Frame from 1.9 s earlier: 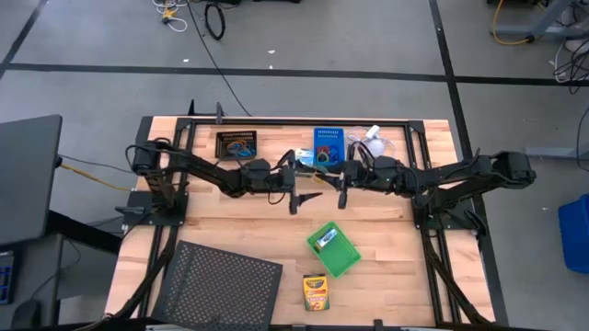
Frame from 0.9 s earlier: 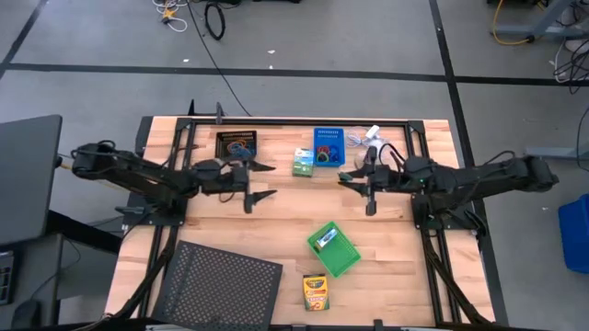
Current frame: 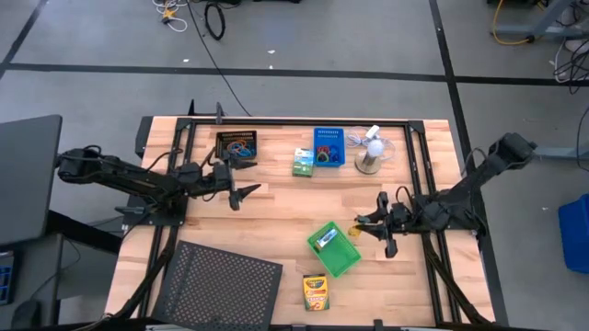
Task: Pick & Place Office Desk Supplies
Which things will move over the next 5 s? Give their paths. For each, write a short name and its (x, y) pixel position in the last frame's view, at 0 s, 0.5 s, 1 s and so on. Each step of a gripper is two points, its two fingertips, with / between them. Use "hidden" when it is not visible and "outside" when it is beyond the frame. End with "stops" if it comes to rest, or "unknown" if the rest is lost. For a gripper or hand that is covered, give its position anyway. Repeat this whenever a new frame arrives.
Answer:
small yellow and dark stationery item: (356, 228) (347, 242) (343, 241) stops
robot's left gripper: (258, 165)/(262, 185) (257, 165)/(262, 185) (257, 164)/(262, 184) (257, 164)/(262, 184) (257, 164)/(262, 184) (257, 164)/(262, 184) (257, 165)/(262, 184) (257, 165)/(262, 184) (258, 166)/(262, 186) (270, 167)/(275, 186) (296, 165)/(300, 184)
robot's right gripper: (356, 227)/(356, 222) (344, 241)/(344, 237) (340, 240)/(340, 235) (337, 236)/(338, 232) (337, 236)/(338, 231) (336, 242)/(338, 231) (336, 242)/(337, 231) (336, 241)/(337, 230) (338, 239)/(338, 227) (334, 235)/(335, 222) (347, 219)/(349, 206)

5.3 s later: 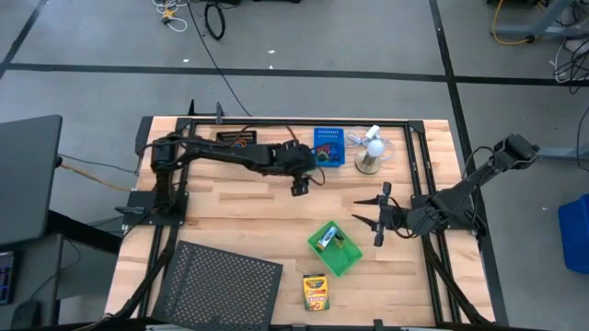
green and light blue box: (303, 163) (303, 163) (305, 163) (304, 169) (296, 184) (285, 202) (284, 201) (284, 200) (285, 201) (291, 201) (298, 202)
robot's left gripper: (306, 160)/(309, 177) (306, 164)/(306, 164) (302, 169)/(302, 169) (298, 177)/(298, 177) (293, 201)/(293, 201) (274, 211)/(274, 211) (289, 181)/(289, 182) (271, 181)/(271, 181) (275, 192)/(275, 192) (296, 190)/(296, 190) (303, 185)/(304, 185)
robot's right gripper: (352, 215)/(354, 203) (353, 215)/(354, 203) (352, 214)/(354, 202) (352, 214)/(354, 202) (351, 216)/(353, 204) (347, 215)/(347, 203) (345, 212)/(344, 201) (340, 202)/(340, 201) (340, 199)/(340, 198) (345, 194)/(345, 193) (347, 193)/(347, 193)

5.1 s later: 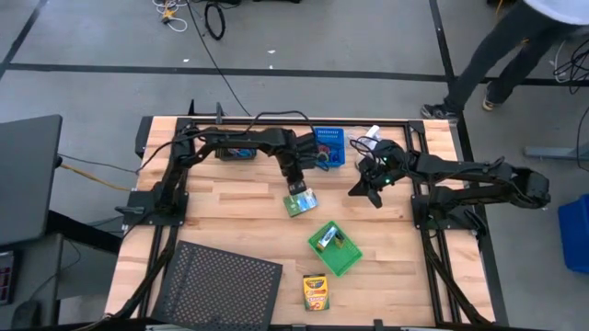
green and light blue box: (300, 202) (301, 202) (300, 202) (300, 202) (300, 202) (301, 202) (307, 201) (317, 199) (322, 199) (327, 199) (331, 199)
robot's left gripper: (298, 185)/(298, 185) (291, 191)/(291, 191) (333, 184)/(333, 184) (300, 179)/(300, 180) (280, 204)/(280, 204) (282, 207)/(282, 207) (290, 202)/(290, 202) (295, 198)/(295, 198) (299, 202)/(299, 202) (314, 201)/(314, 201) (319, 205)/(319, 205)
robot's right gripper: (348, 194)/(348, 194) (344, 197)/(344, 192) (341, 194)/(341, 189) (339, 194)/(338, 189) (338, 192)/(338, 186) (339, 191)/(339, 186) (341, 191)/(342, 185) (342, 202)/(343, 198) stops

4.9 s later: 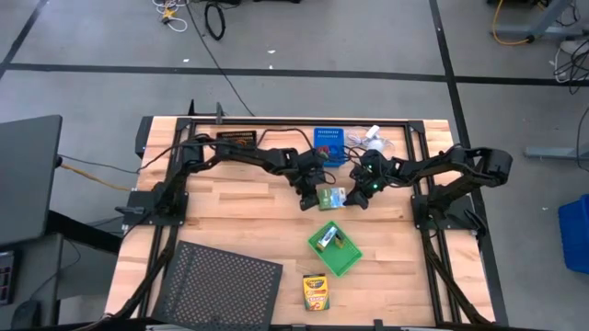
green and light blue box: (331, 199) (330, 199) (329, 198) (328, 196) (325, 194) (323, 193) (321, 193) (318, 193) (315, 186) (310, 193) (320, 209)
robot's left gripper: (319, 204)/(319, 205) (320, 206)/(320, 206) (321, 205)/(321, 205) (322, 203)/(322, 203) (309, 197)/(309, 203) (303, 185)/(304, 199) (306, 166)/(308, 182) (303, 147)/(305, 165) (297, 135)/(300, 154) (285, 126)/(287, 148) (246, 153)/(248, 173)
robot's right gripper: (343, 204)/(344, 199) (341, 199)/(342, 198) (339, 195)/(339, 195) (338, 192)/(338, 191) (337, 193)/(337, 193) (337, 190)/(337, 190) (332, 188)/(332, 188) (330, 186)/(330, 186) (329, 180)/(329, 180) (323, 186)/(323, 186) (327, 197)/(327, 197)

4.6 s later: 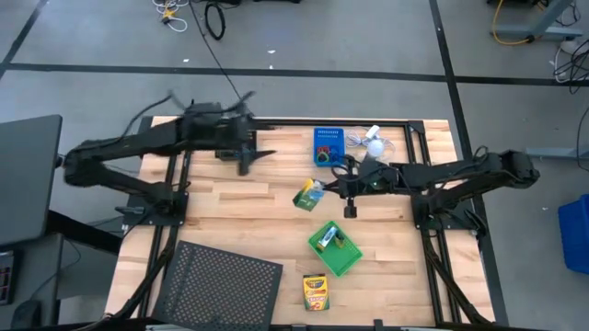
green and light blue box: (309, 195) (322, 212) (335, 230) (340, 245) (344, 248) (345, 247) (346, 249) (348, 255) stops
robot's left gripper: (273, 130)/(275, 152) (245, 156)/(247, 176) stops
robot's right gripper: (323, 188)/(323, 188) (330, 199)/(330, 199) (347, 219)/(347, 219) (353, 238)/(353, 238) (352, 244)/(352, 244) (354, 243)/(354, 243) (354, 245)/(354, 245) (355, 254)/(355, 253) (356, 255)/(354, 251) (348, 259)/(345, 251) (337, 283)/(332, 270)

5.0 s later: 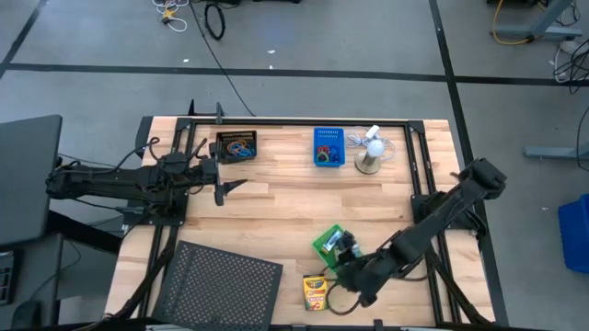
yellow Crayola crayon box: (316, 292) (316, 292) (316, 292) (316, 292) (313, 287) (306, 274) (301, 253) (297, 231) (296, 225) stops
robot's right gripper: (337, 283)/(332, 270) (328, 308)/(323, 296) (324, 316)/(320, 306) (323, 324)/(323, 324) (320, 310)/(320, 310) (312, 291)/(312, 291) (304, 270)/(304, 270) (300, 245)/(300, 245) (298, 250)/(298, 250) (297, 241)/(297, 239) (310, 266)/(310, 266)

